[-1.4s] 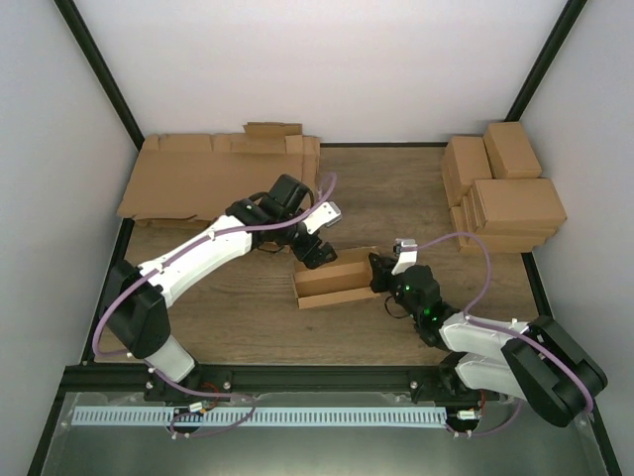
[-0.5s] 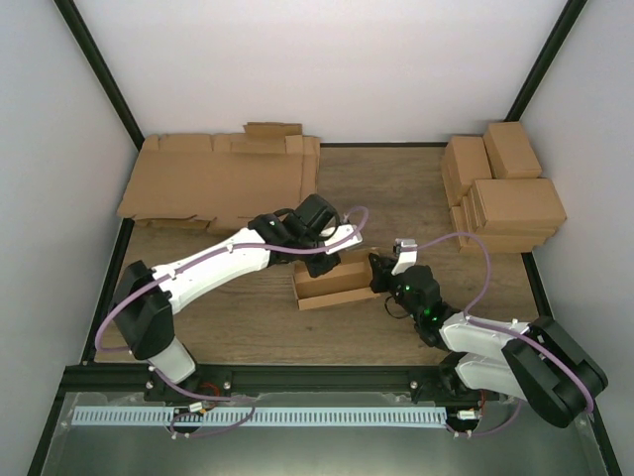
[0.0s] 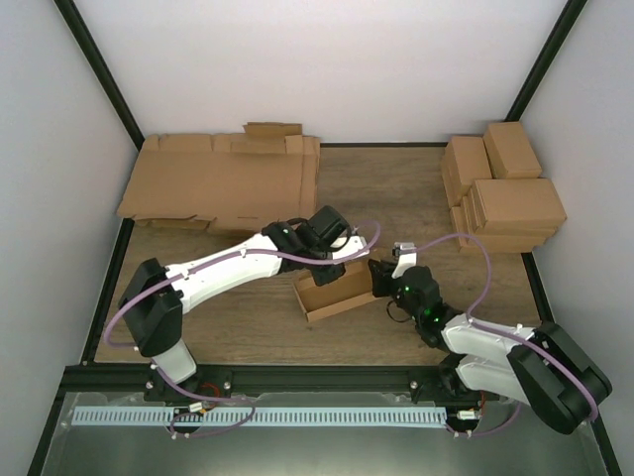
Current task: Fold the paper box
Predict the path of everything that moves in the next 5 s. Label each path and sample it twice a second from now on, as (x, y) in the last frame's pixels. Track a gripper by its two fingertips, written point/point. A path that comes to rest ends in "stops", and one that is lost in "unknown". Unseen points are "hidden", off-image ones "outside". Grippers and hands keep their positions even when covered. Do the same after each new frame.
brown cardboard box: (338, 285) (340, 288) (343, 292) (345, 298) (347, 304) (349, 311) (349, 312) (349, 312) (348, 314) (346, 314) (342, 314)
robot's left gripper: (339, 265)/(339, 266) (342, 266)/(342, 267) (348, 276)/(348, 276) (351, 282)/(351, 282) (353, 293)/(356, 300) (351, 311)/(362, 340) (349, 295)/(377, 325) (303, 315)/(324, 315) (318, 323)/(324, 322) (316, 322)/(328, 319) (297, 324)/(314, 318)
robot's right gripper: (370, 261)/(373, 261) (369, 277)/(379, 277) (370, 281)/(388, 284) (386, 277)/(407, 285) (401, 242)/(426, 252) (380, 258)/(402, 264) (375, 283)/(386, 285) (376, 286)/(379, 287) (374, 288)/(375, 288) (373, 288)/(380, 291) (372, 295)/(382, 299)

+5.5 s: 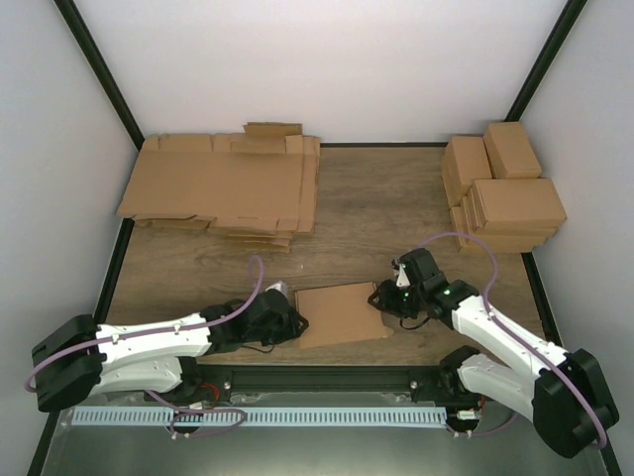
robot's left gripper: (301, 327)/(308, 324) (300, 327)/(307, 325) (297, 321)/(303, 318) (299, 307)/(309, 304) (298, 311)/(303, 310) (298, 316)/(301, 315) (300, 311)/(303, 311) (300, 310)/(303, 309) (288, 295)/(304, 292) (286, 310)/(298, 310) (296, 306)/(302, 306)
robot's right gripper: (369, 300)/(377, 303) (369, 309)/(375, 312) (366, 304)/(369, 306) (367, 293)/(380, 298) (371, 305)/(375, 306) (371, 310)/(373, 311) (370, 291)/(380, 295) (375, 313)/(385, 317) (373, 312)/(378, 314) stops

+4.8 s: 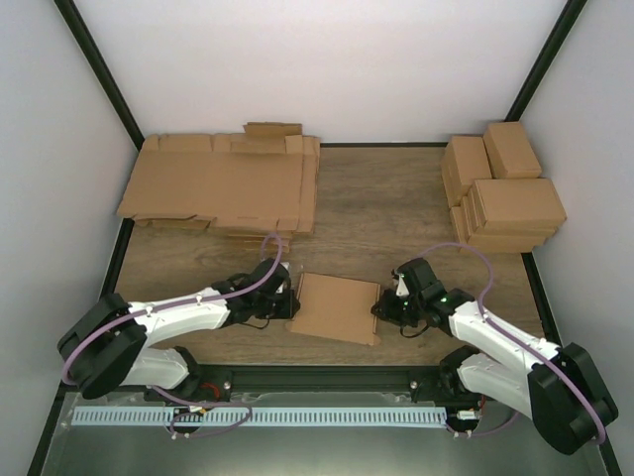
brown cardboard box: (337, 308) (335, 300) (331, 295) (330, 295) (330, 295) (330, 295) (330, 294) (329, 293) (329, 292) (332, 289) (334, 283)
robot's left gripper: (295, 307)/(300, 307) (296, 299)/(301, 299) (282, 289)/(308, 289) (274, 284)/(282, 283) (287, 290)/(289, 290) (288, 297)/(289, 297) (286, 296)/(289, 295) (284, 290)/(288, 289) (289, 296)/(290, 295) (292, 290)/(293, 290) (295, 278)/(296, 278)
robot's right gripper: (372, 311)/(376, 312) (369, 303)/(373, 304) (362, 291)/(376, 293) (366, 282)/(380, 285) (371, 295)/(377, 298) (371, 303)/(374, 305) (369, 303)/(371, 304) stops

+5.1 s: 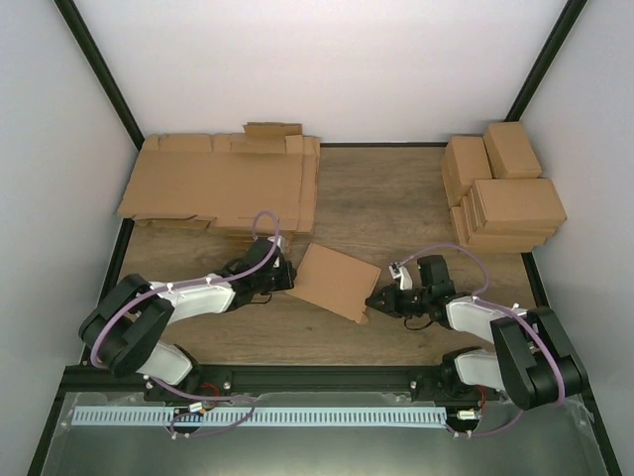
brown cardboard box: (335, 282) (339, 284) (339, 284) (339, 284) (345, 283) (337, 292) (338, 291) (335, 292) (335, 292) (340, 274) (345, 259)
robot's left gripper: (296, 276)/(297, 275) (293, 287)/(302, 287) (285, 285)/(303, 285) (296, 283)/(317, 283) (308, 279)/(320, 280) (279, 281)/(307, 284) (282, 299)/(306, 302) (293, 330)/(314, 331) (295, 329)/(316, 330) (295, 327)/(315, 327) (298, 328)/(300, 328)
robot's right gripper: (366, 302)/(368, 303) (367, 291)/(380, 295) (367, 275)/(386, 279) (365, 275)/(386, 279) (363, 279)/(383, 282) (359, 288)/(384, 292) (345, 252)/(367, 249) (339, 254)/(351, 251) (340, 269)/(346, 267) (341, 267)/(344, 266) (348, 262)/(350, 262)

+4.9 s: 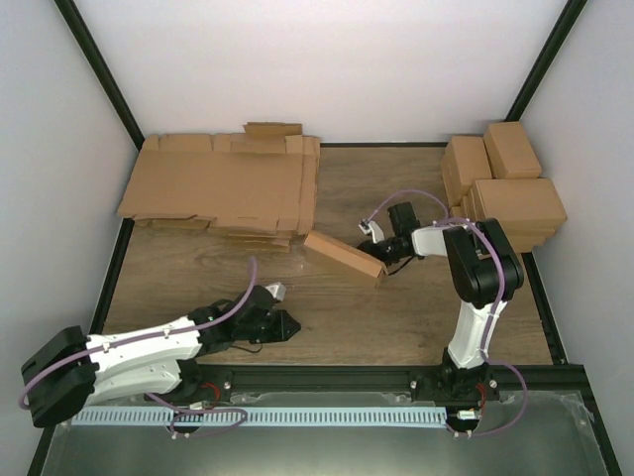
brown cardboard box: (345, 259) (345, 259) (346, 260) (341, 264) (336, 269) stops
robot's left gripper: (297, 328)/(300, 328) (320, 304)/(321, 304) (321, 298)/(322, 298) (328, 291)/(329, 291) (319, 300)/(319, 300) (276, 271)/(279, 271) (268, 236)/(286, 239) (275, 222)/(293, 234) (283, 222)/(300, 238) (285, 224)/(297, 239) (293, 229)/(300, 238)
robot's right gripper: (347, 262)/(350, 263) (348, 262)/(351, 262) (344, 262)/(347, 262) (333, 270)/(337, 269) (331, 272)/(335, 271) (350, 238)/(361, 237) (326, 236)/(350, 220) (325, 274)/(347, 258) (329, 275)/(348, 261) stops

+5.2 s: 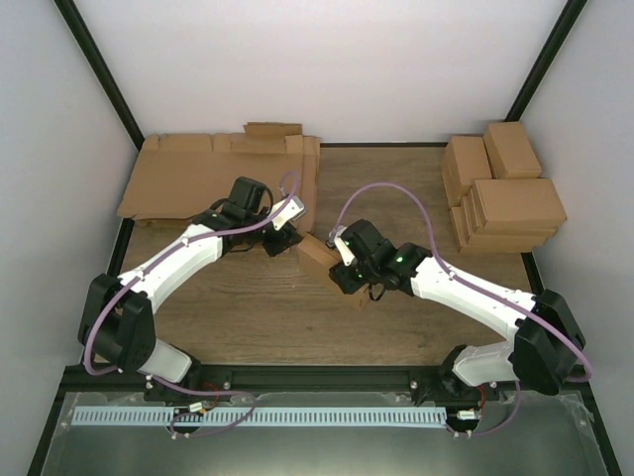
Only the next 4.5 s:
robot's left gripper: (295, 231)/(301, 239) (295, 230)/(302, 238) (299, 228)/(303, 233) (299, 237)/(299, 237) (298, 237)/(299, 237) (295, 245)/(296, 246) stops
robot's right gripper: (330, 277)/(345, 265) (331, 277)/(344, 266) (330, 277)/(344, 266) (330, 277)/(344, 266) (330, 277)/(343, 267) (327, 280)/(347, 266) (352, 272)/(374, 268) (369, 280)/(384, 279) (374, 283)/(382, 282) (376, 282)/(376, 282)

